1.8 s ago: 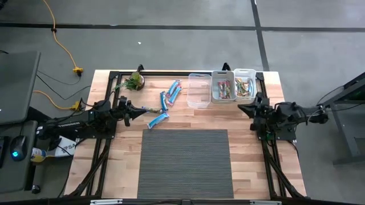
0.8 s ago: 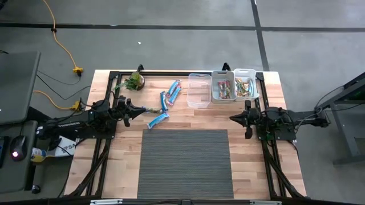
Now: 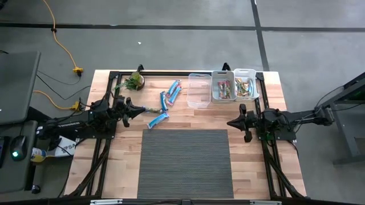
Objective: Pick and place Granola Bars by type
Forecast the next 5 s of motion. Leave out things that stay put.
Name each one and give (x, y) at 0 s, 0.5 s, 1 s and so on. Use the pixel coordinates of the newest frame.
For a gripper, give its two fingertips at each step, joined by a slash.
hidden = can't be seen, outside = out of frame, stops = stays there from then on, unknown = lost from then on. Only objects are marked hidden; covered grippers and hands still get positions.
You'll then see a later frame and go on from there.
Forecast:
robot's left gripper: (145, 109)/(145, 109) (136, 96)/(136, 96) (142, 85)/(142, 85) (152, 89)/(152, 89) (160, 89)/(161, 90) (166, 85)/(172, 87) (170, 77)/(176, 80) (169, 83)/(175, 87) (169, 86)/(175, 90) (168, 85)/(174, 89) (171, 89)/(176, 91)

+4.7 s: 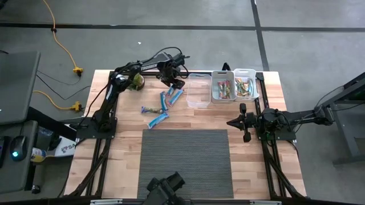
blue granola bar: (173, 88) (173, 88) (173, 88) (173, 88) (175, 86) (183, 79) (198, 66) (208, 49) (209, 31) (212, 34) (218, 59)
robot's left gripper: (170, 86)/(174, 89) (171, 91)/(176, 94) (172, 92)/(175, 94) (171, 93)/(173, 94) (171, 89)/(173, 90) (182, 85)/(183, 86) (198, 73)/(198, 74) (210, 50)/(210, 50) (213, 36)/(214, 36) (212, 35)/(213, 35) (219, 66)/(221, 67)

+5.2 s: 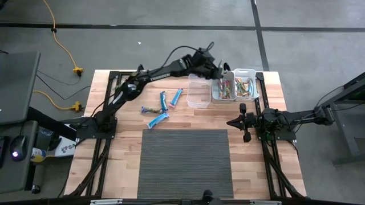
blue granola bar: (221, 72) (219, 80) (218, 86) (217, 88) stops
robot's left gripper: (221, 76)/(223, 77) (218, 83)/(219, 83) (216, 86)/(218, 86) (216, 86)/(218, 86) (215, 86)/(219, 86) (219, 77)/(222, 77) (201, 67)/(204, 69) (171, 68)/(175, 71) (172, 74)/(176, 77) (170, 87)/(176, 94) (173, 92)/(179, 99)

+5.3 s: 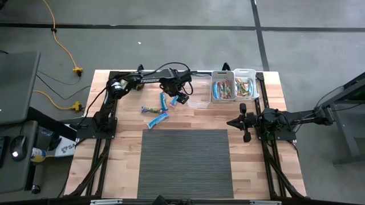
blue granola bar: (176, 97) (176, 97) (175, 96) (175, 96) (175, 95) (175, 92) (180, 85) (194, 78) (201, 61) (203, 43) (215, 35)
robot's left gripper: (172, 94)/(179, 100) (171, 98)/(177, 105) (171, 100)/(177, 106) (172, 102)/(175, 105) (172, 103)/(174, 105) (171, 98)/(173, 100) (175, 89)/(177, 91) (193, 86)/(193, 88) (202, 68)/(201, 70) (203, 48)/(203, 51) (214, 40)/(214, 43)

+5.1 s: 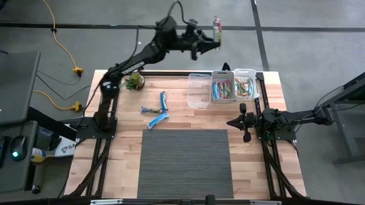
blue granola bar: (217, 33) (228, 43) (226, 61) (223, 79) (223, 85) (223, 86) (224, 87) (225, 89) stops
robot's left gripper: (219, 40)/(218, 42) (229, 48)/(231, 48) (228, 71)/(231, 70) (223, 89)/(226, 89) (216, 89)/(219, 89) (216, 88)/(219, 88) (219, 87)/(222, 87) (220, 91)/(226, 91) (220, 87)/(227, 87) (222, 76)/(229, 78) (199, 62)/(207, 68)

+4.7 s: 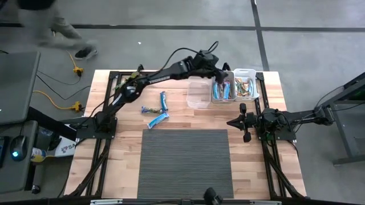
robot's left gripper: (221, 70)/(227, 74) (187, 62)/(195, 69) (165, 67)/(172, 74) (152, 56)/(161, 62) (137, 67)/(146, 69) (149, 92)/(158, 91) (158, 95)/(166, 94) (160, 98)/(168, 97) (159, 98)/(168, 98) (159, 102)/(168, 101) (160, 102)/(167, 102)

